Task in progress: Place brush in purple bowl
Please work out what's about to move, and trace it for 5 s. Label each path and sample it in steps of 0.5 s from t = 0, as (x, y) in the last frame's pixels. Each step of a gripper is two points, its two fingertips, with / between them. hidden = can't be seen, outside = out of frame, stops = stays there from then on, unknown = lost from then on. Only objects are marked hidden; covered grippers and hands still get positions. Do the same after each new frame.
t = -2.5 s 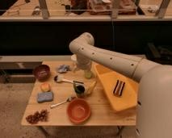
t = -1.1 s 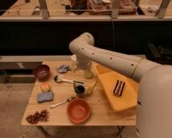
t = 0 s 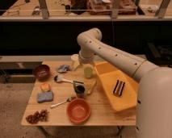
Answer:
robot's right gripper: (92, 66)/(75, 71) (90, 64)/(75, 69) (76, 64)/(62, 71) (65, 71)/(53, 80) (70, 73)/(59, 82) (70, 76)/(59, 85) (69, 76)/(59, 86) (70, 77)/(59, 86) (68, 79)/(61, 86) (68, 79)/(60, 86) (66, 81)/(62, 85)

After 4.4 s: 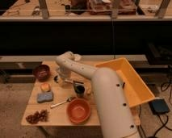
white brush with black bristles: (68, 81) (68, 81) (64, 83) (66, 74) (66, 68) (61, 68) (56, 68) (53, 68) (51, 68) (49, 69) (49, 68)
robot's right gripper: (68, 79)/(61, 86) (67, 81)/(62, 85) (65, 82)/(64, 83) (68, 75)/(67, 76) (65, 67)/(64, 68) (60, 67)/(60, 67) (56, 67)/(56, 68) (53, 67)/(52, 68) (50, 68)/(50, 69) stops

